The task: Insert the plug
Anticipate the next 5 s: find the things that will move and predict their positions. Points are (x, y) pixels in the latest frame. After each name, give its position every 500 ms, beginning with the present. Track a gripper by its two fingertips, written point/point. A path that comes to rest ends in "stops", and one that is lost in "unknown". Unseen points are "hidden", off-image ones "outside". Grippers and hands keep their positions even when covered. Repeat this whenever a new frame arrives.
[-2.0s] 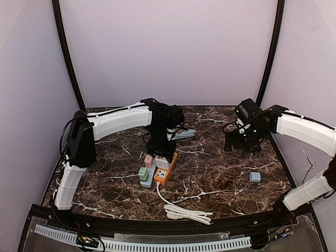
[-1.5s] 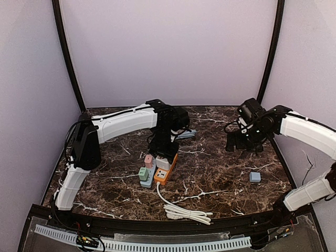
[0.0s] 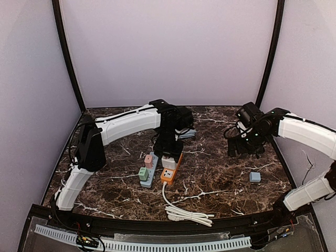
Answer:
robot's left gripper: (163, 161)/(175, 163) (163, 160)/(175, 160) (159, 163)/(176, 163) (156, 162)/(177, 162) (156, 149)/(179, 148) (156, 135)/(179, 136) (166, 138)/(186, 144) (164, 140)/(182, 147) (164, 143)/(182, 150) stops
robot's right gripper: (229, 154)/(249, 152) (230, 153)/(250, 151) (231, 150)/(252, 149) (232, 148)/(253, 148) (233, 148)/(253, 148) (244, 154)/(264, 161) (259, 164)/(273, 180) (257, 170)/(263, 187) (256, 168)/(259, 184) (257, 171)/(259, 183) (257, 173)/(258, 180)

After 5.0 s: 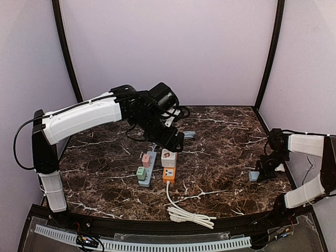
small blue plug: (255, 176) (253, 171) (249, 157) (241, 144) (237, 137) (235, 133) (234, 128) (233, 125) (232, 124) (226, 130) (213, 127)
robot's left gripper: (164, 143)/(181, 150) (160, 140)/(180, 148) (157, 125)/(179, 131) (170, 118)/(191, 120) (191, 121)/(209, 123) (215, 127)/(231, 127) (223, 127)/(236, 128) (229, 125)/(235, 125) (230, 124)/(234, 124) (224, 130)/(229, 130) (211, 127)/(216, 127)
robot's right gripper: (257, 173)/(258, 180) (254, 170)/(256, 177) (252, 153)/(254, 161) (240, 139)/(242, 148) (238, 132)/(239, 142) (236, 128)/(237, 138) (235, 124)/(235, 134) (233, 121)/(233, 131) (233, 112)/(233, 134) (233, 111)/(234, 137) (234, 112)/(239, 137)

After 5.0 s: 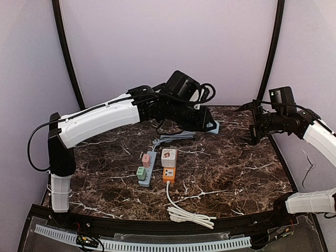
small blue plug: (213, 127) (195, 144) (180, 159) (168, 170) (164, 171) stops
robot's left gripper: (210, 127)/(215, 127) (192, 144)/(197, 145) (176, 158)/(181, 159) (166, 169)/(172, 170) (162, 169)/(167, 170) (161, 167)/(166, 167) (161, 168)/(166, 169) (162, 169)/(167, 170) (163, 167)/(168, 167) stops
robot's right gripper: (234, 112)/(239, 137) (239, 115)/(248, 137) (242, 114)/(252, 136) (247, 115)/(258, 135) (249, 112)/(260, 132) stops

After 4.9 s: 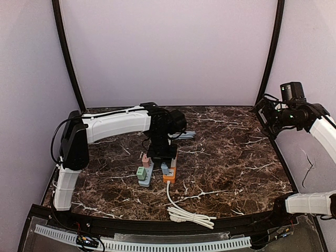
robot's left gripper: (163, 167)/(168, 167) (162, 168)/(167, 168) (162, 168)/(167, 169) (162, 168)/(167, 169) (162, 169)/(167, 170) (162, 169)/(167, 170) (158, 168)/(170, 170) (153, 162)/(175, 166) (153, 149)/(177, 152) (134, 118)/(159, 123) (100, 110)/(123, 119)
robot's right gripper: (249, 110)/(261, 130) (249, 110)/(261, 130) (249, 110)/(261, 130) (249, 111)/(260, 131) (249, 111)/(260, 131) (249, 112)/(260, 131) (251, 110)/(262, 130) (254, 109)/(264, 129) (256, 108)/(267, 128) (258, 96)/(271, 114) (253, 112)/(269, 120)

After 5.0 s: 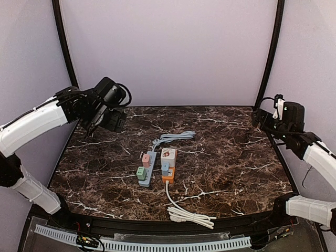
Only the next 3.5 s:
robot's left gripper: (98, 112)/(120, 120) (81, 123)/(101, 129) (78, 133)/(96, 137) (75, 132)/(92, 134) (75, 135)/(92, 136) (74, 133)/(91, 134) stops
robot's right gripper: (252, 113)/(269, 120) (248, 127)/(266, 127) (245, 134)/(263, 133) (245, 128)/(263, 127) (248, 130)/(265, 129) stops

